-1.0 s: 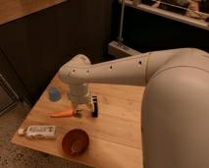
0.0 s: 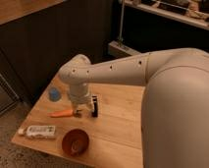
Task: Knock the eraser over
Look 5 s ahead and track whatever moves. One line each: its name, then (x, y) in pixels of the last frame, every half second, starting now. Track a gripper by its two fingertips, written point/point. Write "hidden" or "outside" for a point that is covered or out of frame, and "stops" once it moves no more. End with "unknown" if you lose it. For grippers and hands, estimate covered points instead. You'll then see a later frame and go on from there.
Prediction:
black whiteboard eraser: (94, 107) (94, 107) (94, 107) (94, 107) (94, 107) (94, 107) (94, 107) (94, 107) (94, 107) (97, 107) (104, 109)
robot's right gripper: (73, 111)/(93, 109) (73, 111)/(93, 109) (73, 111)/(93, 109) (73, 111)/(93, 109) (73, 111)/(93, 109) (71, 108)/(91, 105) (63, 106)/(78, 102) (65, 104)/(67, 103) (64, 100)/(66, 100) (82, 99)/(84, 99) (104, 97)/(105, 97)

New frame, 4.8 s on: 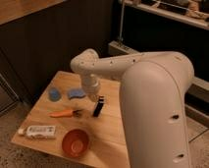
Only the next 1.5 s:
black whiteboard eraser: (99, 107) (111, 111) stops
robot's right gripper: (93, 100)/(95, 100) (112, 90)/(117, 90) (92, 89)/(109, 89) (88, 90)/(109, 91)

